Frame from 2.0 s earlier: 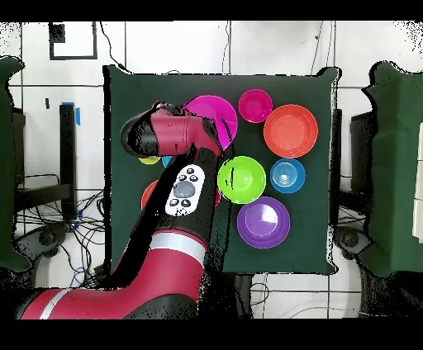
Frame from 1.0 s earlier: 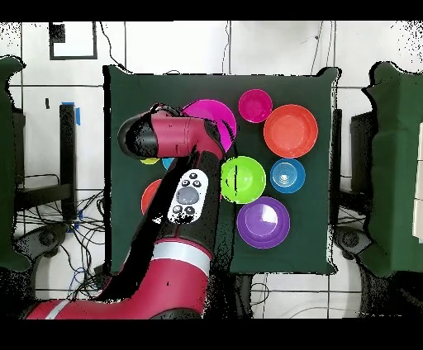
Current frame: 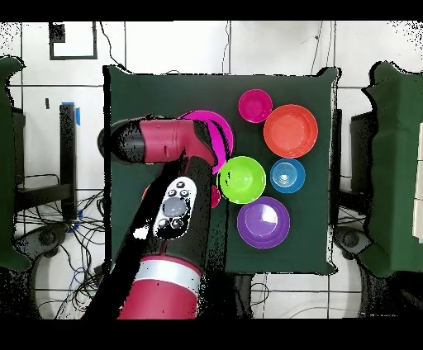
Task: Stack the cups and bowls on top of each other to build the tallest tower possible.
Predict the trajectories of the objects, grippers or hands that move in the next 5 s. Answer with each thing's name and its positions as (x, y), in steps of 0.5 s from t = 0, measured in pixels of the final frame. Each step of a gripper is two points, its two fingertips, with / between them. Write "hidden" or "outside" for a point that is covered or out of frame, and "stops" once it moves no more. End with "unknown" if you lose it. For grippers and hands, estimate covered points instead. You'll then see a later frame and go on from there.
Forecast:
large magenta bowl: (201, 143) (186, 160) (184, 165) (193, 168) (192, 172) (192, 176) (212, 183) (234, 189) (245, 191) (251, 190) (251, 191)
gripper: (178, 123)/(178, 123) (162, 140)/(162, 140) (158, 143)/(158, 143) (169, 149)/(169, 149) (170, 155)/(170, 155) (167, 159)/(167, 159) (188, 166)/(188, 166) (211, 171)/(211, 171) (222, 173)/(222, 173) (227, 172)/(227, 172) (226, 173)/(226, 173)

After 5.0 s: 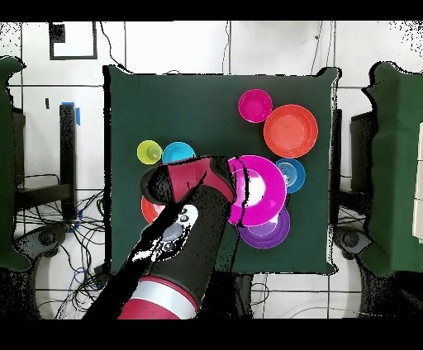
large magenta bowl: (251, 191) (251, 194) (251, 195) (249, 193) (248, 191) (246, 189) (245, 188) (245, 187) (245, 185) (244, 184) (243, 181)
gripper: (227, 174)/(227, 174) (227, 179)/(227, 179) (227, 180)/(227, 180) (225, 178)/(225, 178) (224, 176)/(224, 176) (223, 174)/(223, 174) (222, 174)/(222, 174) (221, 174)/(221, 174) (221, 171)/(221, 171) (221, 171)/(221, 171) (216, 169)/(227, 172)

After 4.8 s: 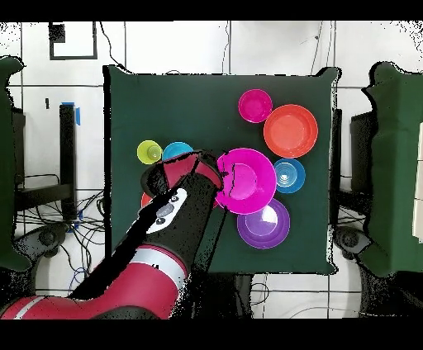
gripper: (220, 171)/(223, 171) (216, 169)/(227, 172) (216, 169)/(227, 172) (217, 169)/(228, 171) (220, 158)/(232, 161) (218, 149)/(230, 152) (214, 143)/(226, 146) (209, 142)/(221, 145) (205, 141)/(217, 143) (200, 140)/(212, 143) (193, 138)/(205, 142)

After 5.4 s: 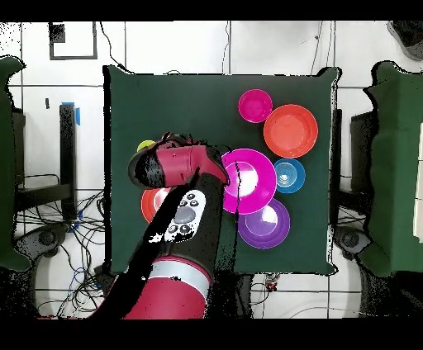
gripper: (188, 134)/(200, 138) (184, 131)/(196, 136) (177, 129)/(190, 133) (170, 132)/(183, 136) (165, 143)/(178, 147) (163, 149)/(175, 153) (158, 153)/(170, 157) (153, 155)/(165, 159) (146, 157)/(159, 161) (143, 171)/(155, 174) (152, 182)/(164, 185)

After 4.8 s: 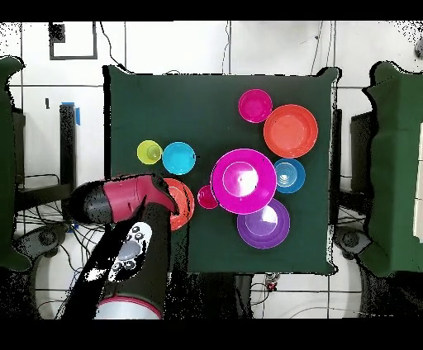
gripper: (144, 178)/(157, 181) (159, 181)/(172, 185) (171, 180)/(183, 184) (176, 178)/(188, 183) (172, 170)/(184, 174) (163, 170)/(176, 174) (158, 173)/(171, 176) (157, 174)/(169, 178) (155, 174)/(167, 178) (154, 164)/(166, 168) (154, 147)/(166, 151)

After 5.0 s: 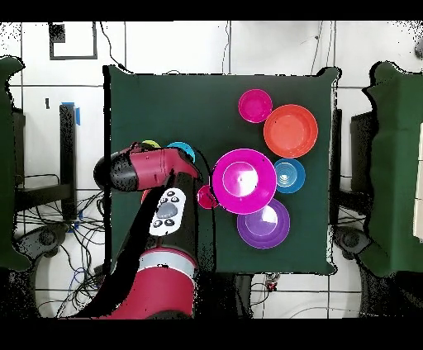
gripper: (154, 146)/(166, 149) (159, 144)/(172, 147) (165, 144)/(177, 148) (175, 144)/(187, 149) (171, 147)/(182, 153) (165, 145)/(174, 154) (181, 142)/(188, 153) (195, 140)/(202, 151) (199, 139)/(205, 150) (194, 138)/(200, 149) (196, 132)/(202, 144)

